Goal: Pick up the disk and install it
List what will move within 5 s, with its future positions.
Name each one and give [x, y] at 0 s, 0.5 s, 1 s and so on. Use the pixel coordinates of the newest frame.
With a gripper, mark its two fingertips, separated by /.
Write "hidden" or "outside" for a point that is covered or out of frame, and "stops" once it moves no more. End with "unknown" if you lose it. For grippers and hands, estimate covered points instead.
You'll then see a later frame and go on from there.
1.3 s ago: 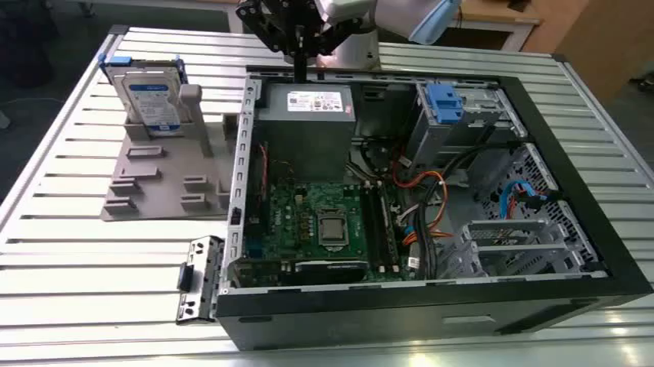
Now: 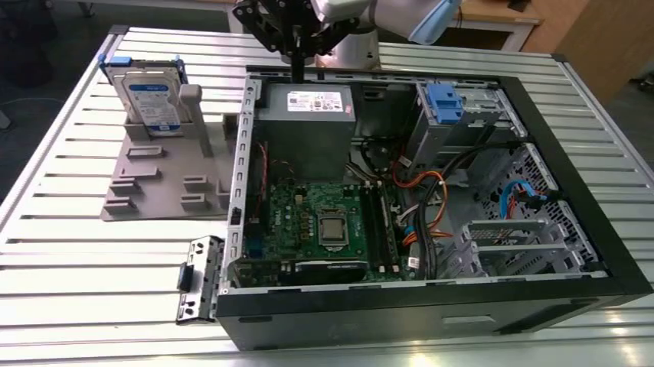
gripper: [300, 79]/[300, 79] [297, 79]/[297, 78] [294, 78]/[294, 78] [292, 78]/[292, 78] [290, 78]/[290, 78] [288, 78]/[288, 78] [286, 78]/[285, 78] [284, 78]/[284, 78] [282, 78]/[282, 78] stops

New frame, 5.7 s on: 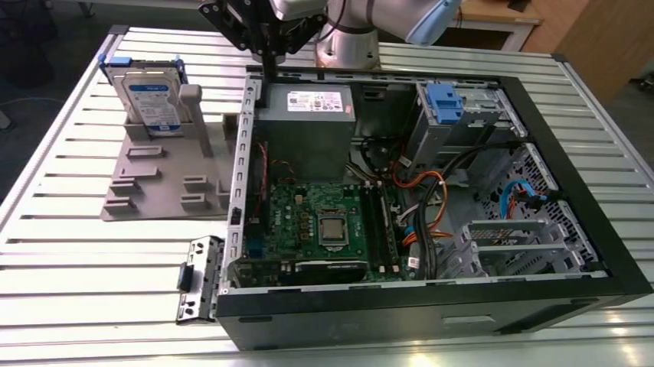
gripper: [273, 78]/[273, 77] [271, 77]/[271, 77] [268, 77]/[268, 77] [265, 77]/[265, 77] [263, 77]/[263, 77] [261, 77]/[260, 77] [259, 77]/[259, 77] [257, 77]/[257, 77] [255, 77]/[255, 77] [252, 77]/[252, 77] [250, 77]/[250, 77]

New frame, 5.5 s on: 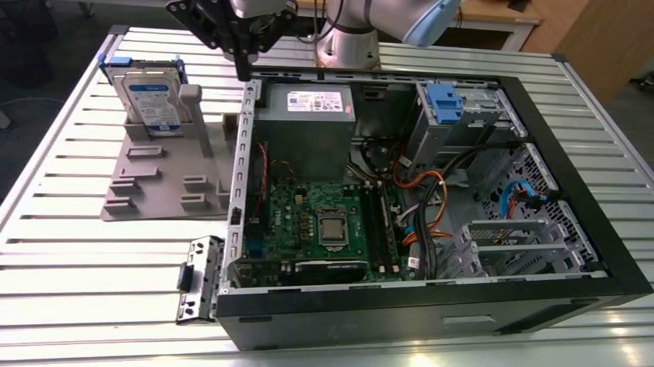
gripper: [248, 76]/[247, 76] [246, 76]/[245, 76] [243, 76]/[243, 76] [241, 76]/[241, 76] [240, 76]/[239, 76] [238, 76]/[238, 76] [236, 76]/[236, 76] [235, 76]/[235, 76] [233, 76]/[233, 76] stops

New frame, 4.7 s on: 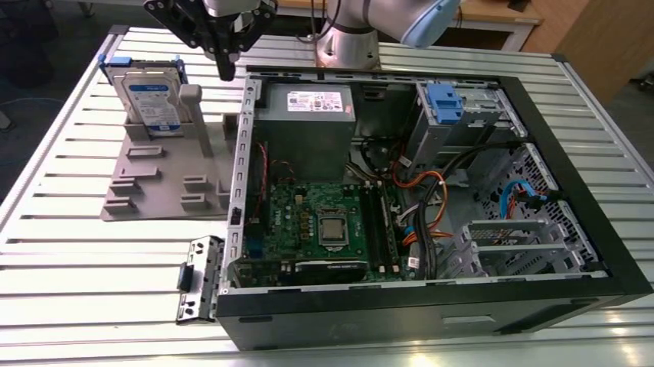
gripper: [230, 76]/[230, 76] [228, 76]/[228, 76] [226, 76]/[226, 76] [225, 76]/[224, 76] [223, 76]/[223, 76] [221, 75]/[221, 75] [219, 75]/[219, 75] [217, 75]/[217, 75] stops

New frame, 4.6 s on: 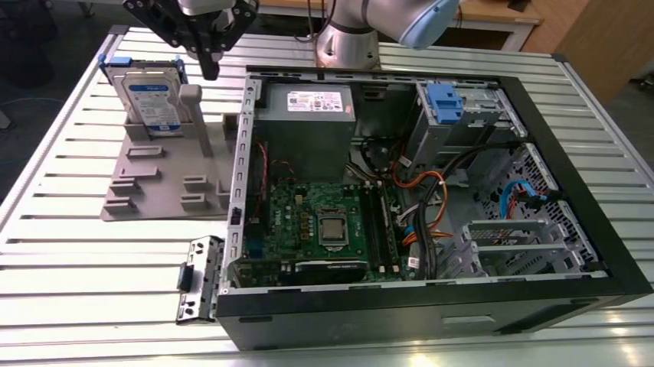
gripper: [214, 75]/[214, 75] [213, 75]/[212, 75] [211, 75]/[211, 75] [209, 75]/[208, 75] [207, 75]/[207, 75] [205, 75]/[204, 75] [203, 75]/[202, 75] [201, 75]/[200, 75] [199, 75]/[198, 75] stops

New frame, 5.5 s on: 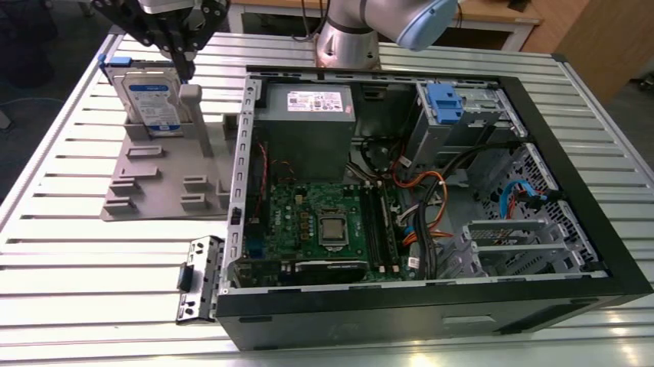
gripper: [190, 75]/[190, 75] [188, 75]/[188, 75] [186, 75]/[186, 75] [185, 75]/[184, 75] [183, 75]/[183, 75] [182, 75]/[181, 75] [180, 75]/[180, 75] [178, 75]/[178, 75] [176, 74]/[176, 74] stops

